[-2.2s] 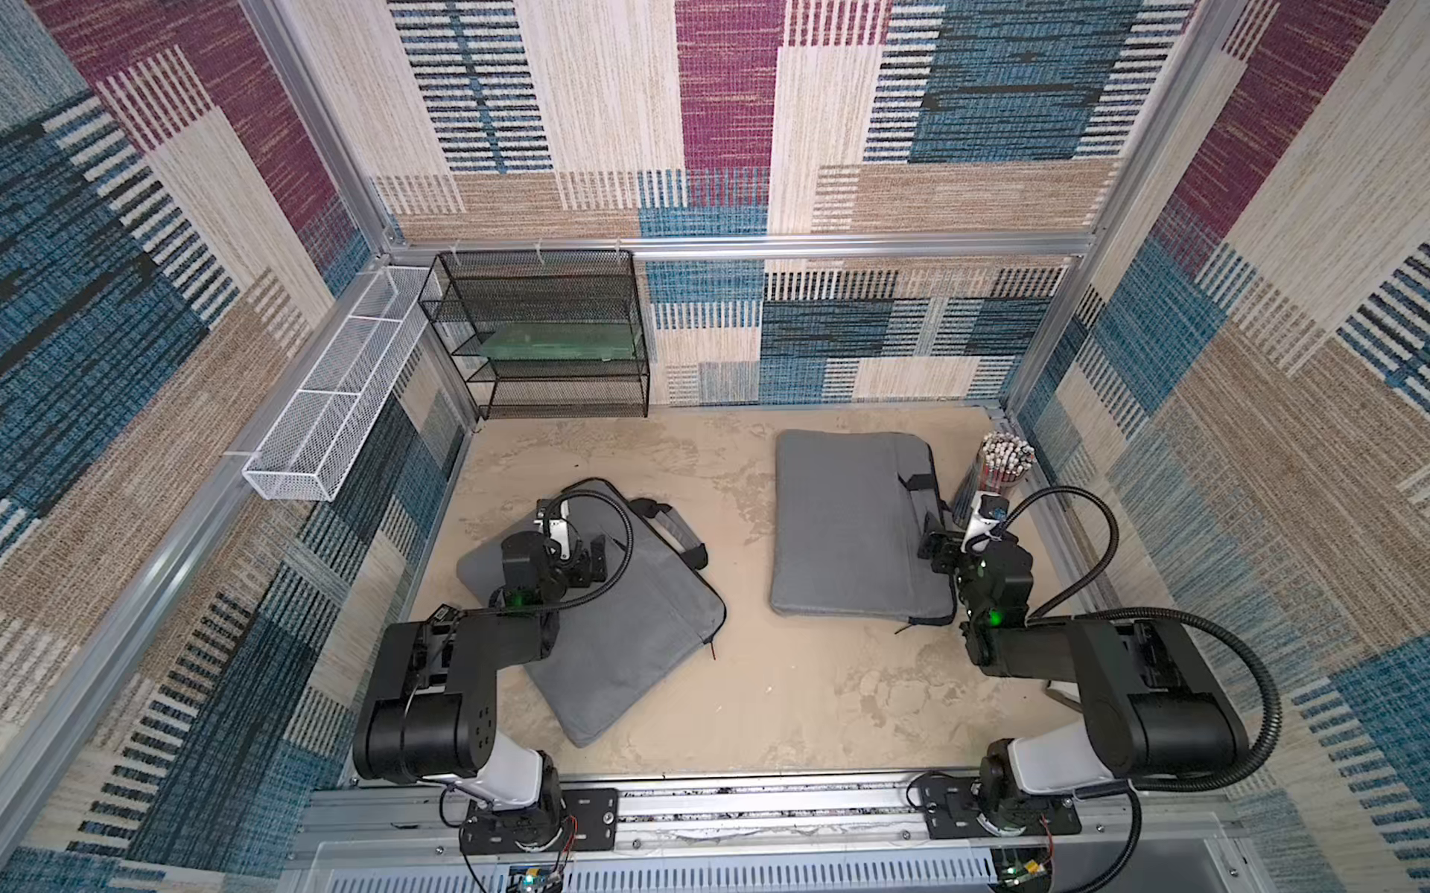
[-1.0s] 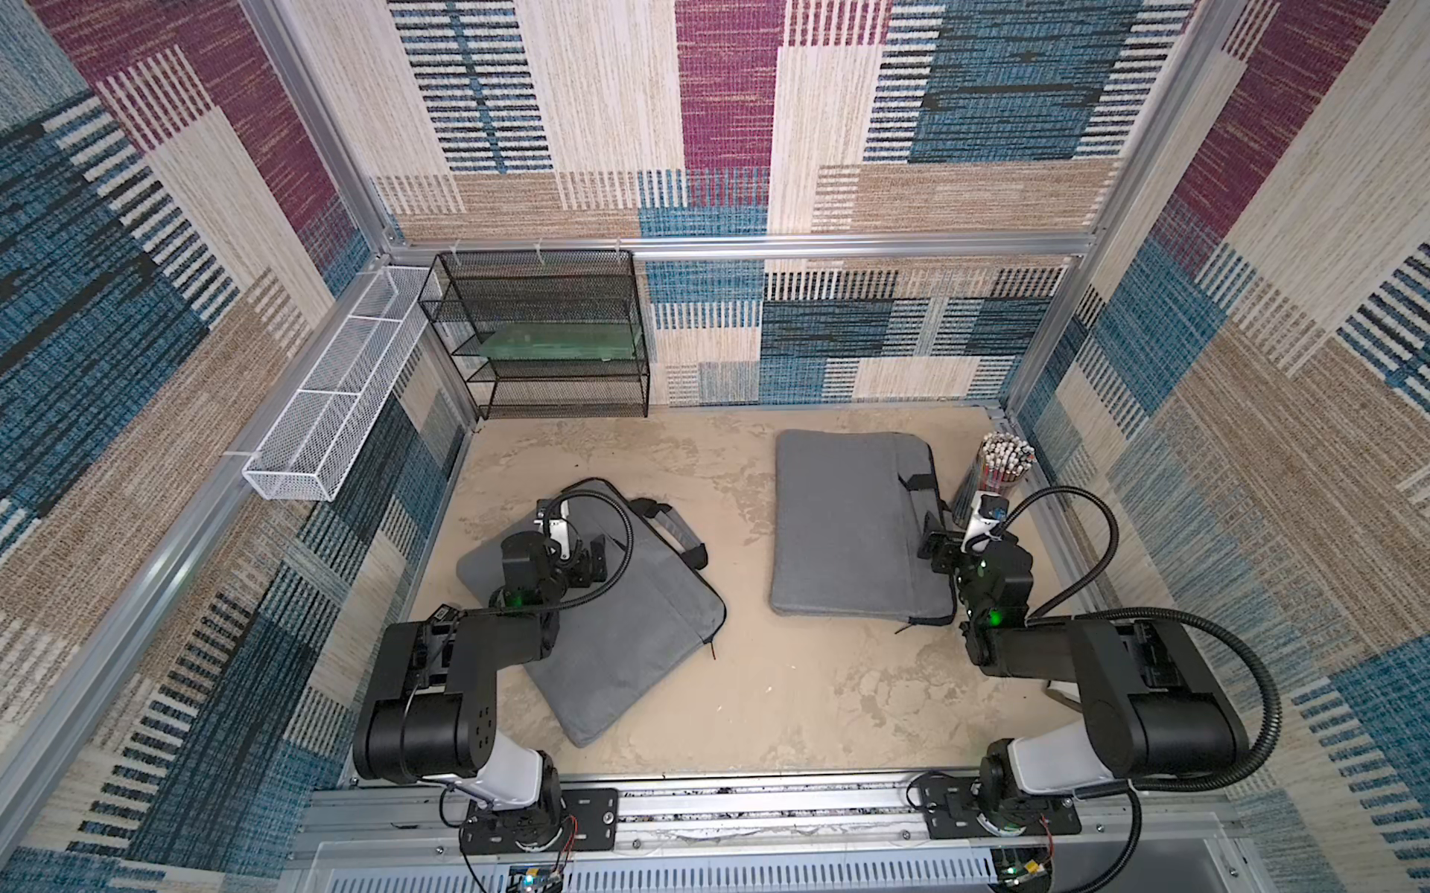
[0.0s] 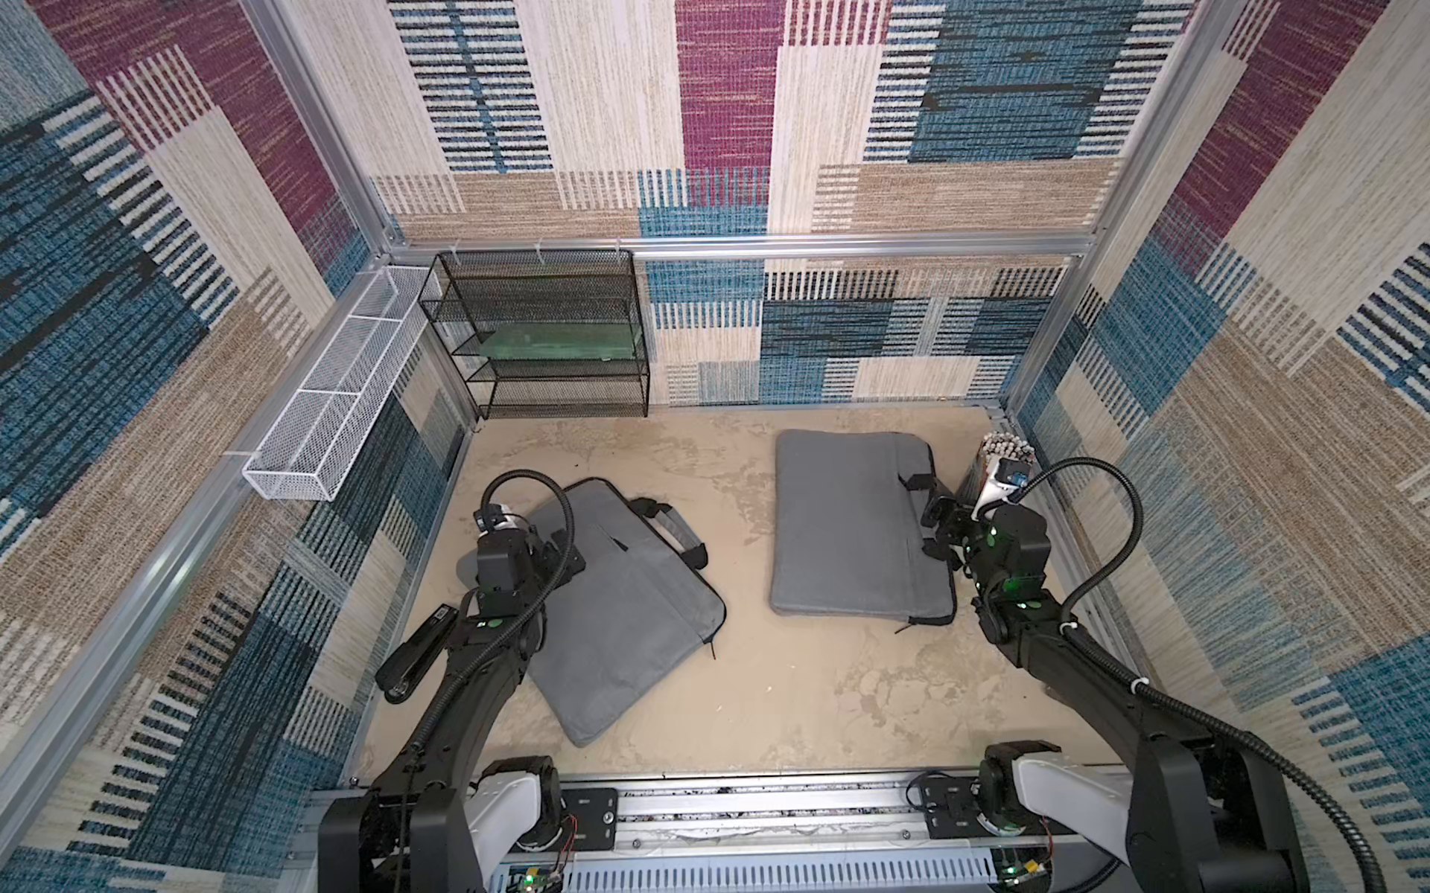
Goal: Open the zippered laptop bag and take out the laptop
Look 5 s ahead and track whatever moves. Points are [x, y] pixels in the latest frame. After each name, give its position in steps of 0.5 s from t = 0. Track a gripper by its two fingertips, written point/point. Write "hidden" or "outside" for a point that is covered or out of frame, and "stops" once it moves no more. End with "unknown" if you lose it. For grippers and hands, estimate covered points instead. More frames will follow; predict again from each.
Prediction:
grey zippered laptop bag: [592, 607] [603, 597] [630, 577] [646, 569] [646, 569] [646, 568] [647, 561] [646, 558] [643, 556] [638, 555] [627, 545]
robot's left gripper: [517, 564]/[568, 537] [515, 645]/[561, 603] [551, 590]/[582, 567] [549, 589]/[582, 564] [552, 647]/[582, 619] [563, 654]/[590, 628] [584, 645]/[596, 631] [584, 645]/[594, 634] [587, 640]/[588, 638] [570, 635]/[572, 634] [543, 612]/[544, 611]
robot's right gripper: [933, 481]/[988, 493] [887, 493]/[939, 504] [804, 525]/[842, 526] [732, 619]/[764, 611] [741, 638]/[753, 635] [728, 589]/[737, 588] [730, 608]/[749, 605] [729, 648]/[751, 645] [740, 644]/[744, 643] [753, 624]/[756, 624] [725, 628]/[728, 627]

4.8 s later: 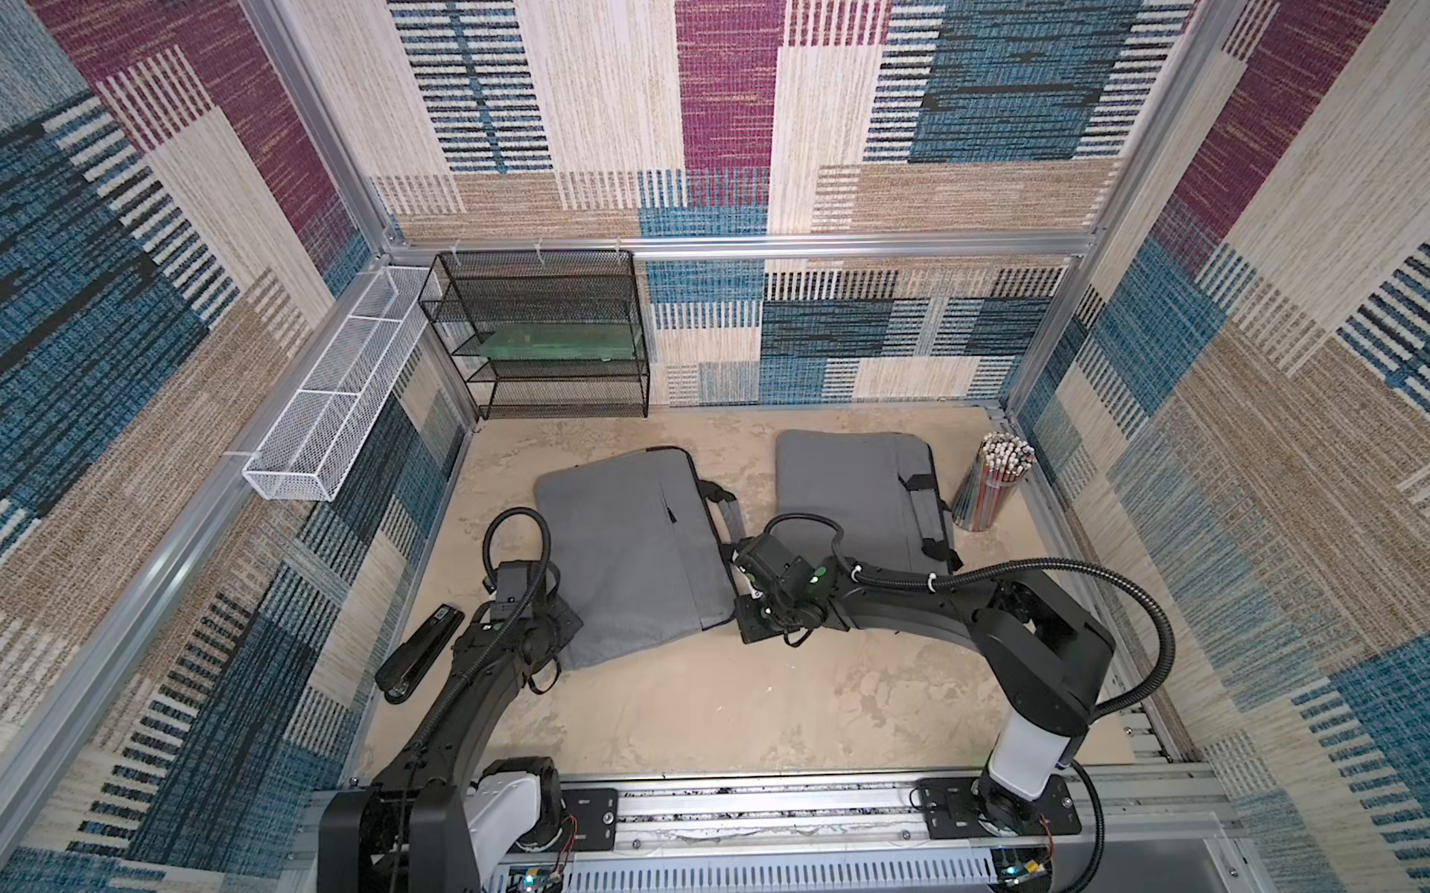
robot's left gripper: [557, 629]/[559, 627] [523, 592]/[550, 567] [570, 645]/[596, 615] [616, 647]/[640, 620] [637, 632]/[638, 631] [637, 633]/[638, 630] [633, 633]/[635, 631] [630, 635]/[632, 633] [626, 642]/[628, 640] stops
robot's right gripper: [743, 623]/[746, 622] [701, 627]/[704, 626] [686, 637]/[688, 635] [672, 652]/[674, 650] [675, 652]/[678, 650] [692, 634]/[695, 632] [696, 627]/[699, 626] [696, 618]/[699, 617] [694, 627]/[696, 625] [693, 642]/[695, 640] [696, 623]/[699, 621]

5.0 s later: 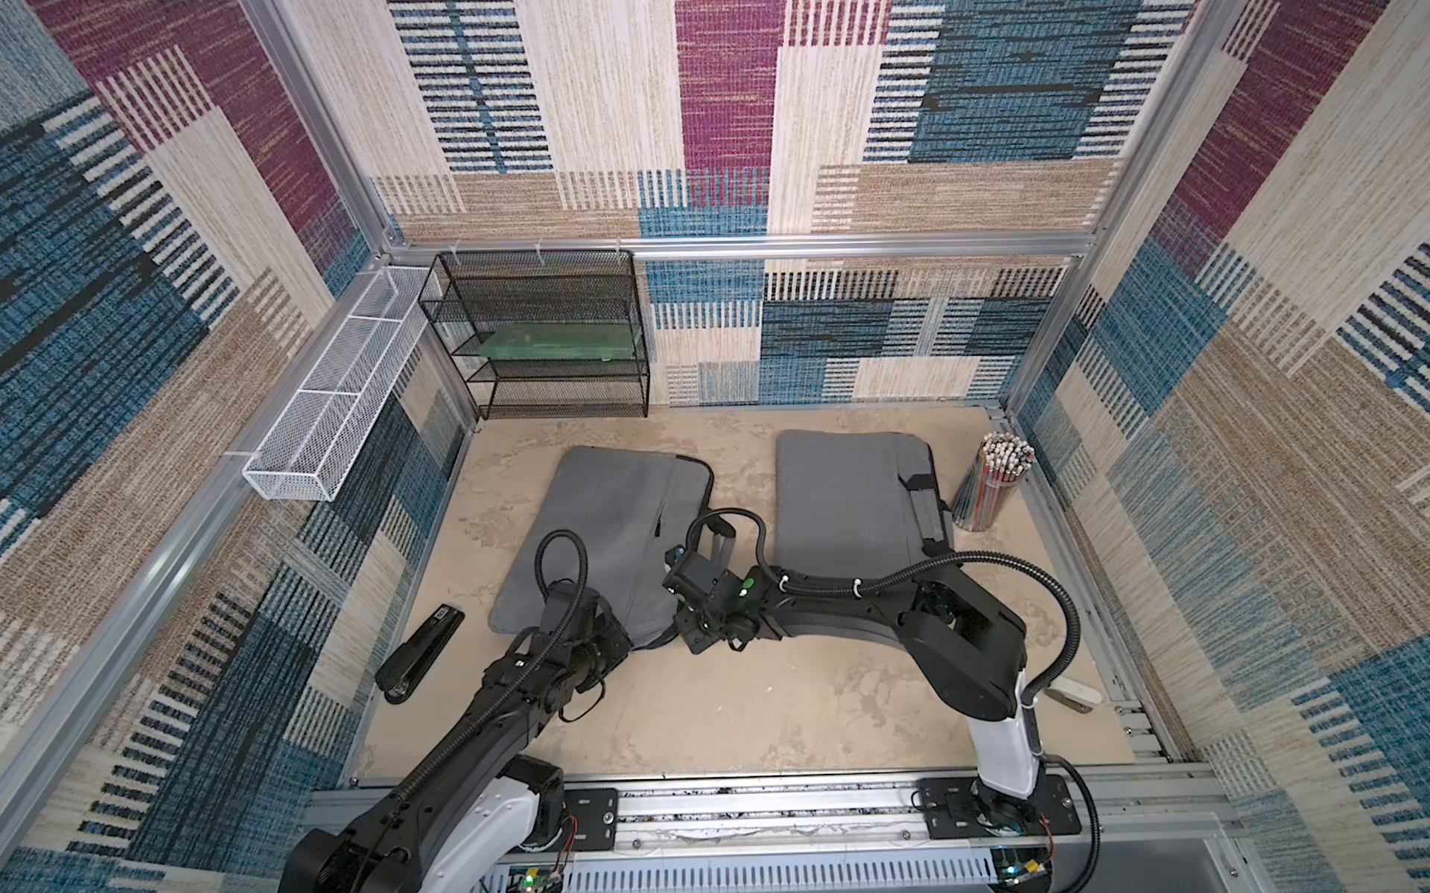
grey zippered laptop bag: [608, 545] [608, 545] [618, 546] [632, 561] [632, 563] [628, 562] stops
robot's left gripper: [619, 642]/[622, 640] [615, 642]/[617, 639] [604, 641]/[606, 639] [586, 653]/[588, 651] [572, 649]/[574, 647] [554, 647]/[556, 645] [540, 634]/[544, 630] [540, 609]/[565, 586] [615, 599]/[647, 582] [660, 602]/[695, 594] [679, 607]/[706, 603]
robot's right gripper: [698, 620]/[700, 618] [704, 609]/[706, 608] [713, 593]/[716, 592] [743, 586]/[745, 585] [747, 584]/[749, 583] [750, 583]/[753, 582] [751, 584]/[754, 583] [747, 589]/[750, 588] [736, 595]/[738, 594] stops

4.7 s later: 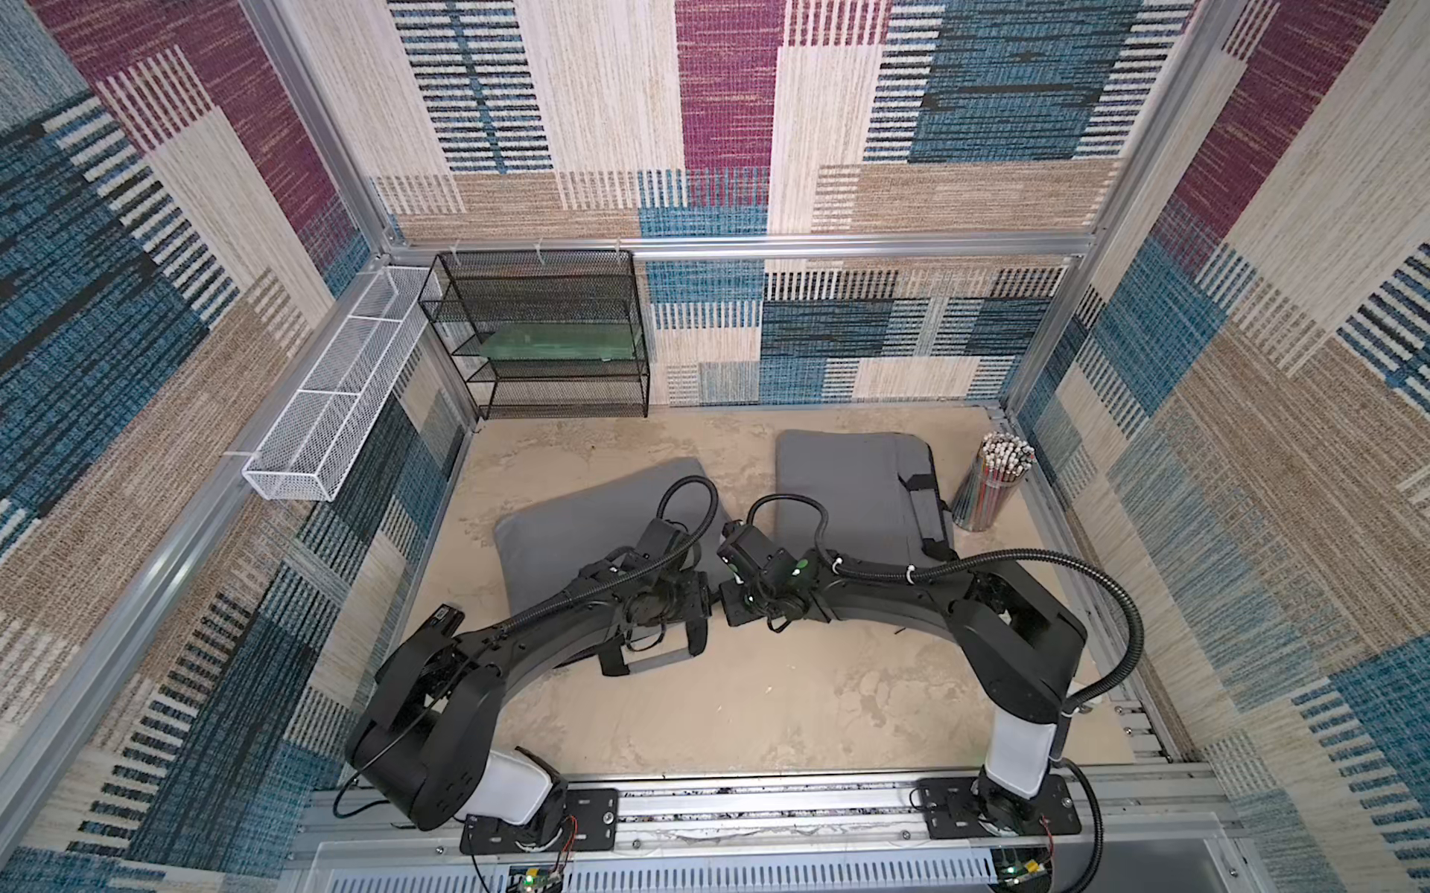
robot's left gripper: [676, 605]/[711, 599] [681, 610]/[693, 608] [677, 598]/[678, 598] [669, 600]/[670, 600] [667, 602]/[668, 601] [661, 598]/[663, 598] [651, 598]/[653, 598] [646, 628]/[647, 627] [641, 633]/[642, 633] [638, 635]/[639, 634] [645, 620]/[647, 619]
robot's right gripper: [730, 602]/[733, 601] [729, 602]/[732, 601] [736, 599]/[739, 598] [747, 588]/[750, 588] [751, 581]/[754, 580] [749, 601]/[752, 600] [730, 633]/[733, 631] [737, 624]/[740, 623] [739, 611]/[742, 610] [739, 597]/[741, 596] [737, 571]/[740, 570]

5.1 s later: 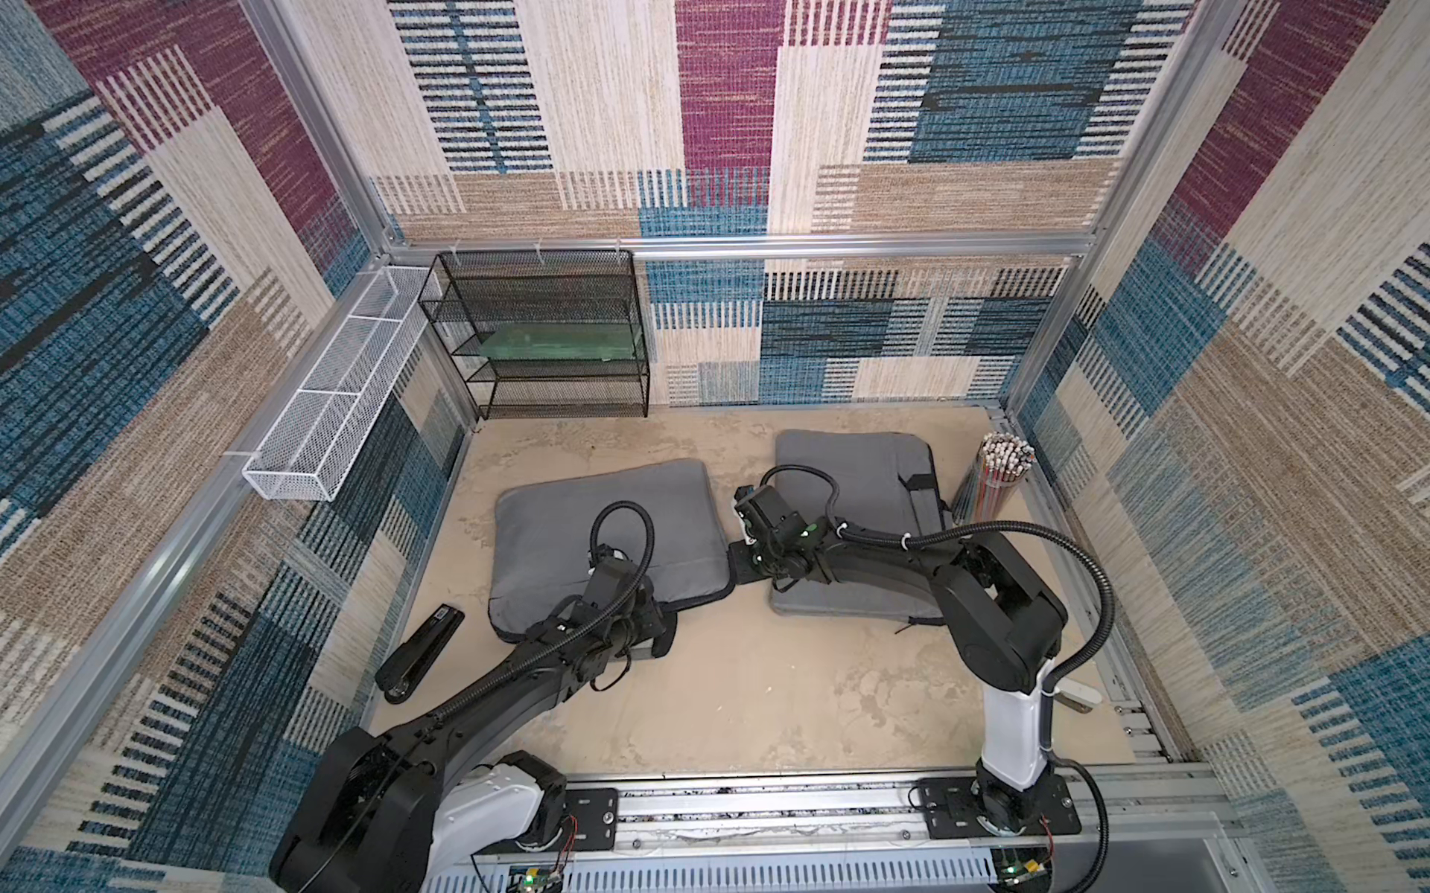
robot's left gripper: [646, 612]/[653, 609] [658, 585]/[686, 579] [663, 609]/[689, 610] [672, 604]/[697, 609] [683, 598]/[700, 604] [686, 598]/[687, 598] [701, 582]/[702, 582] [696, 583]/[697, 583] [690, 585]/[691, 585] [662, 595]/[693, 601] [663, 578]/[667, 578]
robot's right gripper: [738, 561]/[741, 560] [751, 506]/[755, 506] [756, 498]/[792, 495] [774, 505]/[824, 505] [776, 502]/[825, 504] [779, 504]/[829, 508] [755, 535]/[798, 539] [701, 552]/[724, 558] [684, 569]/[692, 572] [678, 552]/[680, 553] [676, 551]/[678, 551]

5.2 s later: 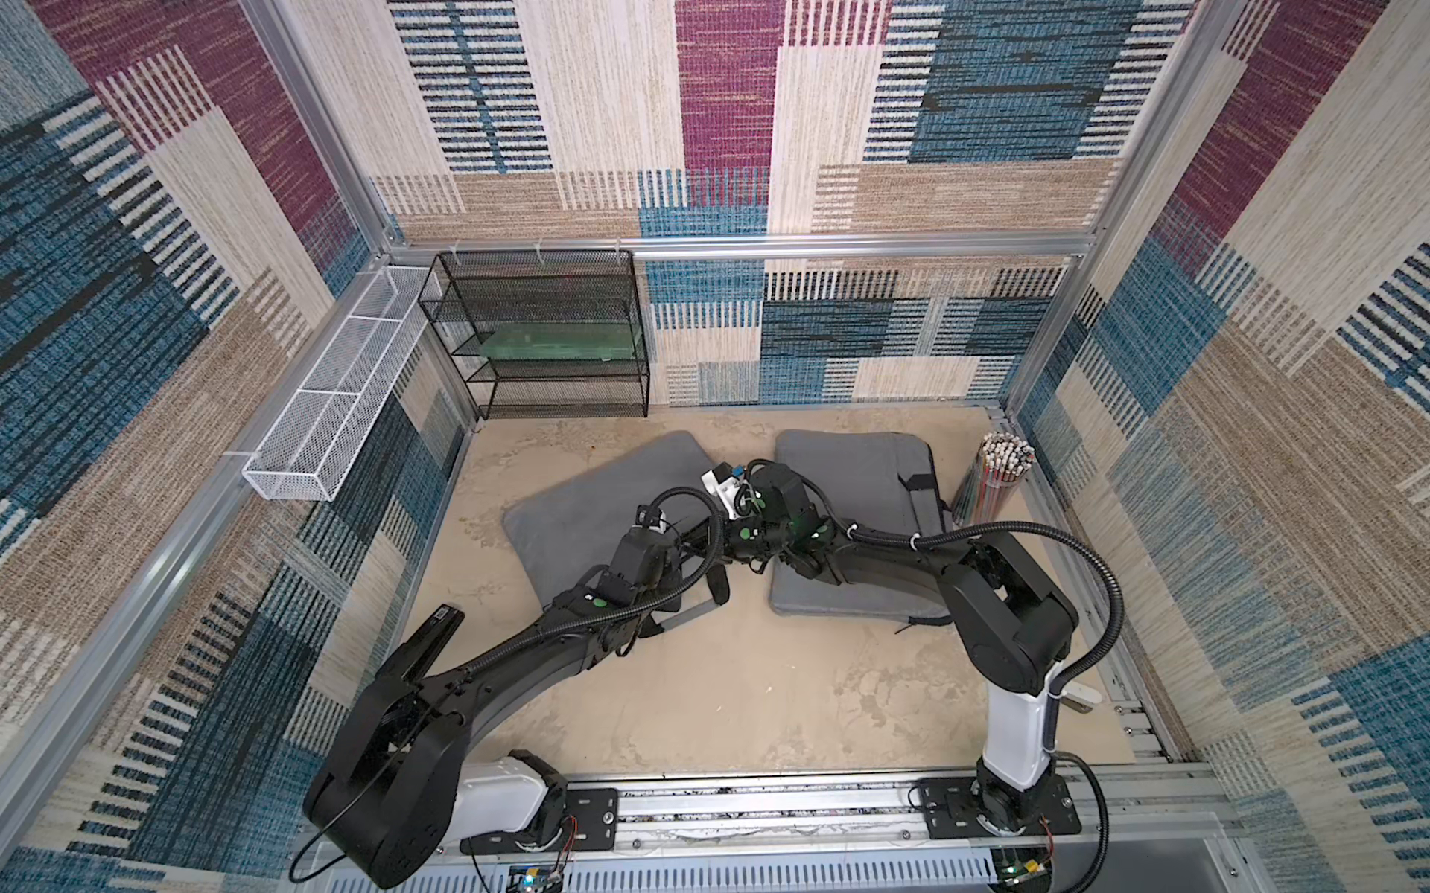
grey zippered laptop bag: [632, 531] [632, 530] [631, 525] [636, 520] [640, 522] [641, 526] [639, 532] [634, 536] [625, 540] [591, 542] [581, 542]
silver laptop: hidden hidden hidden [642, 516] [643, 518] [643, 523] [641, 529] [639, 534] [639, 538] [679, 545] [735, 542]
robot's left gripper: [663, 569]/[665, 569] [649, 527]/[651, 527] [653, 480]/[654, 480] [662, 473]/[664, 473] [673, 478]/[674, 477] [685, 486]/[686, 486] [695, 491]/[696, 490] [696, 494]/[698, 493] [662, 500]/[663, 499] [651, 492]/[653, 492] [658, 467]/[660, 467]
robot's right gripper: [677, 544]/[679, 544] [704, 514]/[725, 521] [692, 535]/[723, 547] [662, 533]/[684, 549] [658, 528]/[674, 546] [655, 528]/[667, 544] [649, 526]/[658, 539] [646, 529]/[648, 532] [665, 528]/[668, 533] [713, 533]/[716, 537] [762, 532]/[766, 536]

